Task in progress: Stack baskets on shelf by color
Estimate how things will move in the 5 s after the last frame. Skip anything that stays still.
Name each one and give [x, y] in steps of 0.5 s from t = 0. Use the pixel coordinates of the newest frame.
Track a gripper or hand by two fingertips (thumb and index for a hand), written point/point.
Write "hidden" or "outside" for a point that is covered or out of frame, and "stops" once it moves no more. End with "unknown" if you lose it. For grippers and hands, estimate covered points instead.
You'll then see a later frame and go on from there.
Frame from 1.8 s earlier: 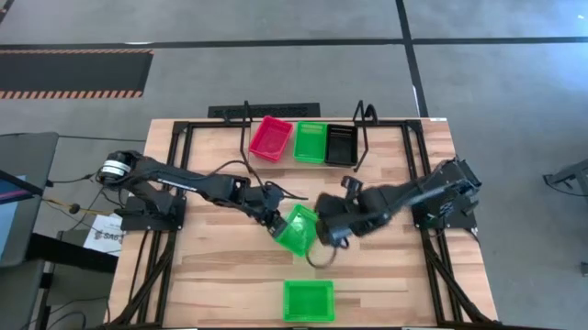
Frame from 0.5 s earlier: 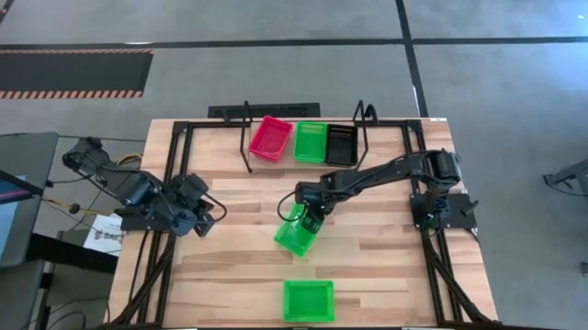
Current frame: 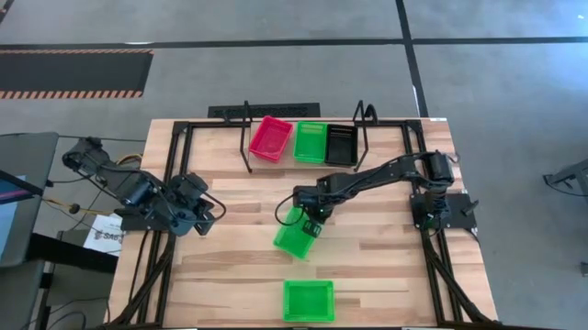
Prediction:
green plastic basket: [297, 233] [283, 177] [308, 136] [311, 140] [313, 137] [313, 128] [310, 132] [310, 115] [311, 105] [312, 113] [309, 124]
green plastic basket: [311, 142] [311, 142] [311, 142] [311, 142] [312, 138] [312, 131] [311, 124] stops
black plastic basket: [341, 145] [341, 145] [341, 145] [341, 145] [349, 144] stops
operator's hand: outside outside outside outside [355, 318]/[365, 300] [360, 315]/[372, 296] [357, 323]/[368, 307] [355, 310]/[363, 287] [355, 301]/[363, 273] [355, 305]/[363, 278] [352, 319]/[362, 299]
robot's left gripper: [213, 205]/[213, 205] [213, 205]/[213, 205] [215, 198]/[215, 198] [216, 197]/[216, 197] [216, 195]/[216, 195] [217, 193]/[217, 193] stops
robot's right gripper: [313, 220]/[313, 220] [301, 167]/[301, 166] [318, 122]/[318, 122] [319, 123]/[319, 123] [320, 125]/[320, 125] [319, 114]/[319, 114] [317, 122]/[317, 122] [315, 88]/[315, 87] [320, 89]/[320, 88] [322, 98]/[322, 98] [317, 109]/[317, 109]

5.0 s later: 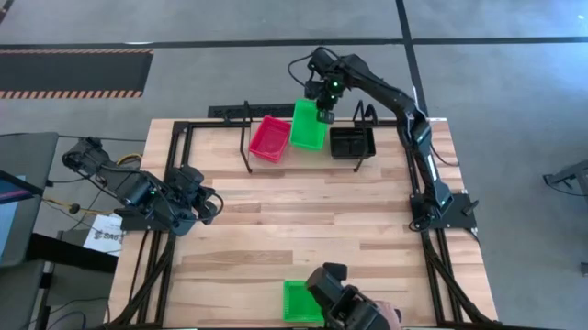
green plastic basket: [309, 124] [309, 128] [309, 132] stops
green plastic basket: [311, 124] [309, 135] [309, 138] [309, 138] [309, 138] hidden [309, 138] stops
robot's left gripper: [214, 190]/[214, 190] [214, 191]/[214, 191] [214, 191]/[214, 191] [213, 193]/[213, 193] [213, 193]/[213, 193] [213, 195]/[213, 195] [210, 204]/[210, 204] stops
robot's right gripper: [317, 109]/[317, 109] [320, 115]/[320, 114] [320, 116]/[320, 116] [319, 120]/[320, 118] [319, 118]/[320, 114] [313, 153]/[314, 148] [310, 228]/[311, 227] [335, 284]/[341, 281] [331, 304]/[344, 300] [327, 305]/[339, 301] [326, 289]/[327, 288]

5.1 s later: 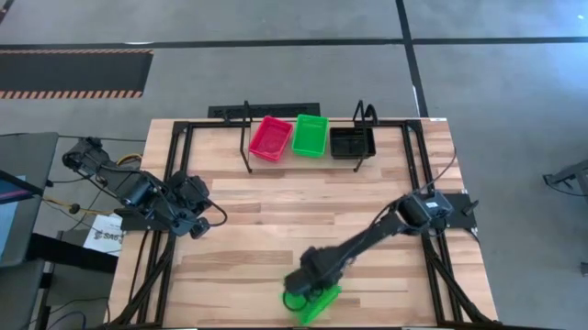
green plastic basket: [311, 297] [296, 178] [317, 123] [315, 131] [315, 129] [314, 124] [313, 136] stops
operator's hand: outside outside outside [365, 319]/[379, 301] [364, 316]/[379, 297] [367, 311]/[379, 291] [355, 314]/[367, 294] [338, 318]/[344, 295] [333, 324]/[336, 302] [331, 328]/[337, 313] [325, 328]/[332, 316]
robot's left gripper: [210, 205]/[210, 205] [214, 199]/[214, 200] [218, 190]/[218, 190] [218, 185]/[218, 185] [218, 181]/[218, 181] stops
robot's right gripper: [330, 278]/[330, 278] [309, 166]/[309, 165] [326, 106]/[326, 106] [319, 116]/[319, 116] [317, 115]/[317, 115] [318, 108]/[318, 108] [314, 121]/[314, 119] [309, 116]/[309, 110] [307, 116]/[307, 109] [304, 124]/[304, 123] [301, 126]/[301, 126]

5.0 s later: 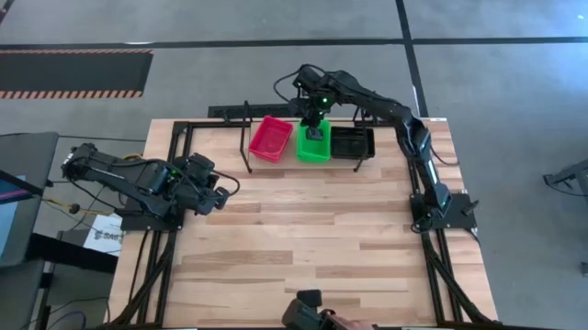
robot's left gripper: [218, 176]/[218, 177] [218, 175]/[218, 175] [217, 178]/[217, 178] [215, 180]/[215, 180] [217, 182]/[217, 182] [222, 181]/[222, 181] [223, 181]/[223, 181] [265, 164]/[265, 164] [272, 137]/[272, 137] [269, 121]/[269, 121] [264, 124]/[264, 124]
robot's right gripper: [301, 126]/[301, 126] [302, 126]/[302, 126] [364, 93]/[364, 93] [397, 142]/[397, 142] [392, 144]/[392, 144] [380, 139]/[380, 139] [376, 139]/[376, 139] [389, 123]/[389, 123] [371, 141]/[371, 141] stops

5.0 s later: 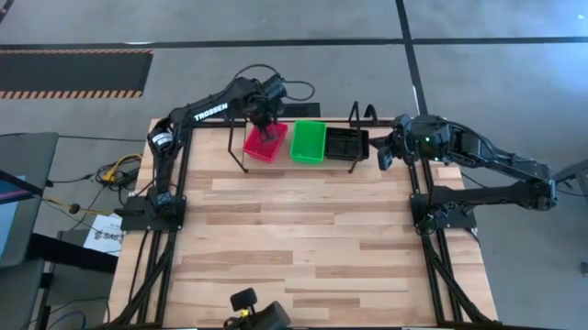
green plastic basket: [308, 143] [308, 143] [308, 143] [308, 143] [308, 143] [305, 143] [303, 144] [303, 144] [303, 143] [299, 145] [294, 148]
green plastic basket: [308, 142] [308, 142] [308, 142] [308, 142] [308, 142] [305, 142] [303, 143] [303, 143] [303, 142] [299, 144] [294, 147]
robot's left gripper: [264, 124]/[264, 124] [256, 152]/[256, 152] [264, 158]/[264, 158] [296, 132]/[296, 132] [304, 144]/[304, 144] [285, 143]/[285, 143] [293, 154]/[293, 154] [295, 145]/[295, 145] [293, 142]/[293, 142] [289, 150]/[289, 150] [293, 158]/[293, 158]

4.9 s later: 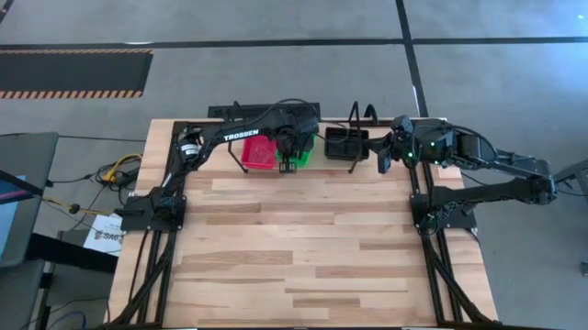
robot's left gripper: [290, 155]/[290, 155] [295, 161]/[295, 161] [319, 144]/[319, 144] [331, 151]/[331, 151] [334, 148]/[334, 148] [329, 146]/[329, 146] [317, 139]/[317, 139] [334, 139]/[334, 139] [338, 145]/[338, 145] [333, 150]/[333, 150] [321, 144]/[321, 144]

